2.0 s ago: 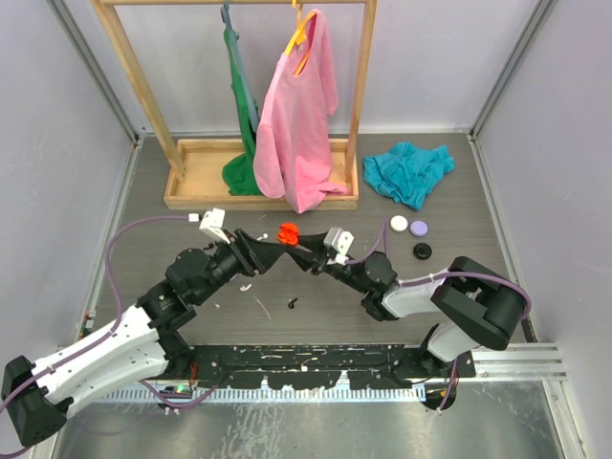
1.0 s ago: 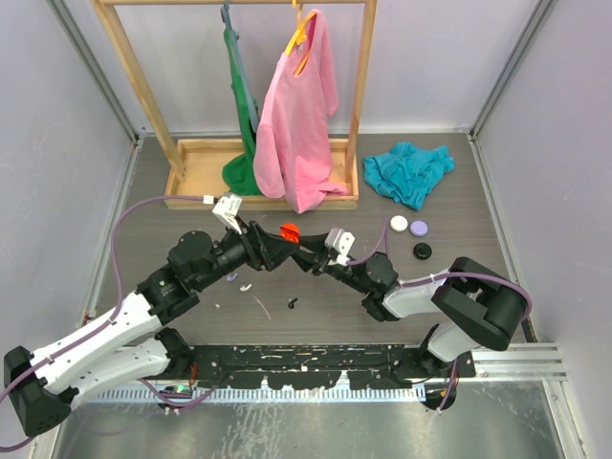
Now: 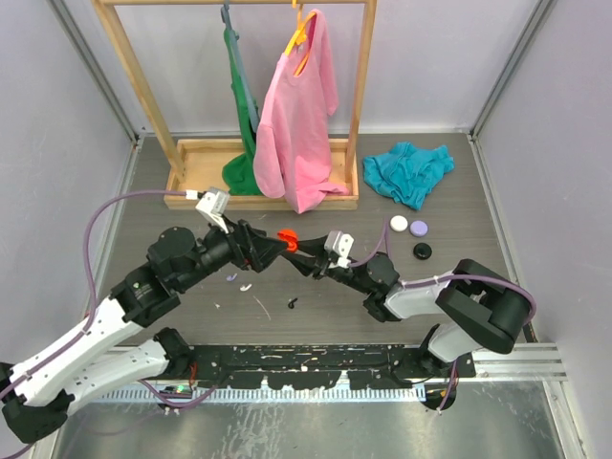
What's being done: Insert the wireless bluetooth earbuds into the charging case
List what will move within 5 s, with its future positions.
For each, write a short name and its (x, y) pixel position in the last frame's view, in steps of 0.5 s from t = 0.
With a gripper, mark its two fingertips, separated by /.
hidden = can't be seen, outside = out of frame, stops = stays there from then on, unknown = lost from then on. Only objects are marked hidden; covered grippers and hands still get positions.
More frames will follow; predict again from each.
orange charging case: (287, 240) (281, 249) (279, 251) (282, 253) (292, 250) (328, 231) (344, 228) (349, 228) (350, 229) (351, 229) hidden
robot's left gripper: (266, 232)/(287, 240) (264, 231)/(281, 239) (278, 242)/(289, 252) (279, 243)/(288, 253) (254, 242)/(273, 251) (192, 241)/(228, 247) (172, 247)/(211, 251) (164, 247)/(203, 250) stops
robot's right gripper: (280, 251)/(284, 242) (275, 259)/(278, 250) (274, 261)/(276, 251) (276, 260)/(278, 250) (286, 258)/(289, 251) (325, 242)/(331, 240) (338, 237)/(344, 238) (344, 237)/(354, 239) (362, 226)/(383, 228) (382, 221)/(406, 223) (384, 221)/(407, 223)

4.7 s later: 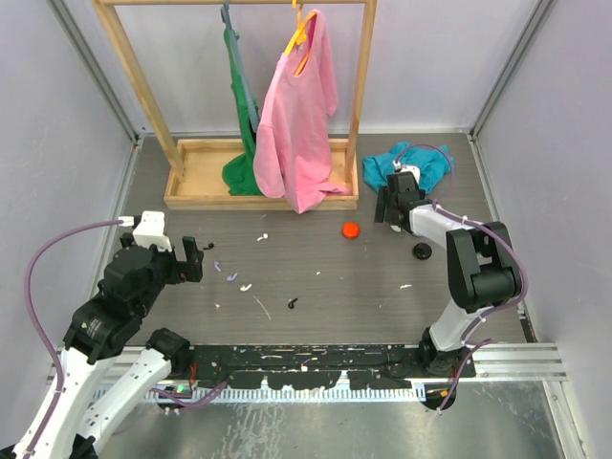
white charging case: (399, 223) hidden hidden hidden (298, 233) (282, 236) (275, 237) (273, 239) (272, 241) (265, 245) (265, 254)
robot's left gripper: (163, 248)/(202, 251) (164, 249)/(203, 251) (176, 248)/(213, 251) (220, 250)/(247, 248) (236, 246)/(254, 241) (246, 242)/(260, 237) (257, 241)/(268, 238) (266, 243)/(274, 240) (268, 241)/(272, 241) (258, 239)/(263, 240) (261, 250)/(266, 254)
robot's right gripper: (385, 218)/(410, 220) (380, 222)/(401, 224) (372, 227)/(389, 228) (325, 230)/(342, 228) (290, 240)/(305, 234) (275, 242)/(289, 234) (268, 246)/(281, 236) (267, 249)/(279, 239) (266, 250)/(279, 239) (281, 252)/(295, 232) (283, 272)/(288, 245)

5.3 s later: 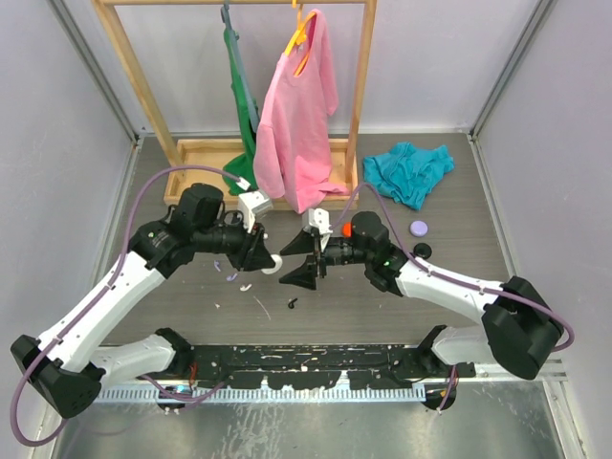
white charging case: (272, 264) (272, 271) (272, 270) (277, 261) (283, 252) (287, 251) (288, 255) (288, 259) stops
robot's left gripper: (271, 258)/(275, 263) (272, 266)/(275, 272) (269, 266)/(274, 276) (261, 254)/(274, 272) (271, 245)/(281, 260) (283, 246)/(285, 252) (282, 251)/(283, 257) (283, 257)/(284, 263) (282, 260)/(284, 266) (282, 260)/(284, 266) (278, 255)/(282, 265)
robot's right gripper: (279, 280)/(280, 254) (275, 284)/(273, 266) (274, 280)/(273, 271) (280, 266)/(281, 258) (285, 259)/(287, 251) (288, 256)/(290, 248) (289, 265)/(291, 251) (288, 273)/(289, 253) (287, 272)/(288, 257) stops

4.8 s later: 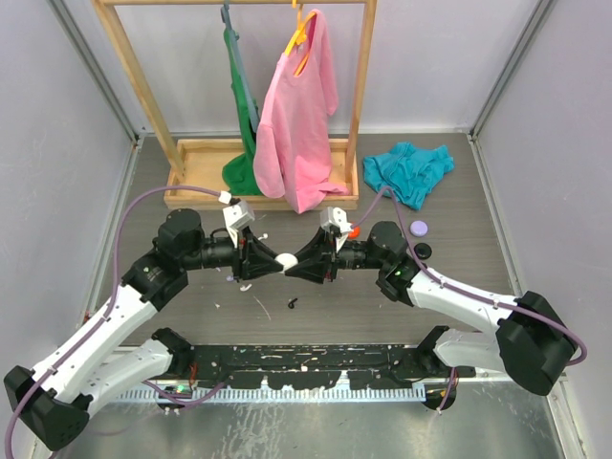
white charging case: (286, 261) (287, 259) (288, 258) (288, 260) (294, 257) (305, 252) (308, 248) stops
robot's left gripper: (280, 259)/(282, 265) (276, 251)/(283, 267) (275, 245)/(285, 263) (266, 238)/(281, 254) (258, 234)/(277, 248) (241, 254)/(264, 254) (236, 277)/(254, 273) (236, 291)/(246, 287) (234, 289)/(238, 288) (238, 274)/(244, 273) (235, 277)/(250, 273)
robot's right gripper: (286, 270)/(286, 261) (287, 269)/(287, 260) (286, 268)/(286, 259) (288, 270)/(288, 261) (292, 268)/(293, 260) (302, 261)/(305, 253) stops

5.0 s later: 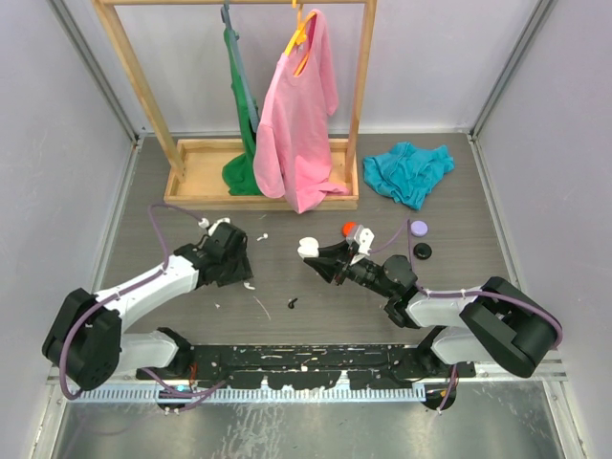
robot's left gripper: (236, 279)/(250, 274) (243, 282)/(253, 279) (249, 281)/(259, 279) (249, 283)/(258, 282) (251, 284)/(257, 283) (253, 274)/(257, 274) (268, 252)/(272, 252) (291, 246)/(296, 247) (304, 243)/(308, 245) (308, 246)/(312, 249) (308, 249)/(312, 251)

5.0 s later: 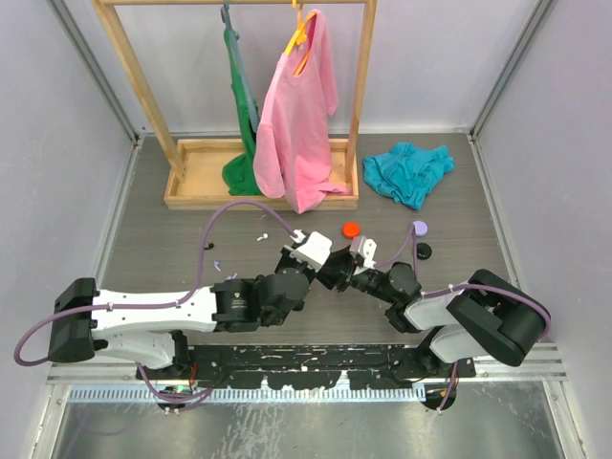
robot's left gripper: (308, 249)/(312, 251) (310, 251)/(314, 254) (310, 257)/(316, 261) (298, 251)/(323, 265) (270, 239)/(300, 250) (252, 238)/(279, 241) (248, 242)/(267, 245) (258, 238)/(273, 241) (260, 240)/(271, 241) (259, 235)/(268, 236) (262, 233)/(268, 233)

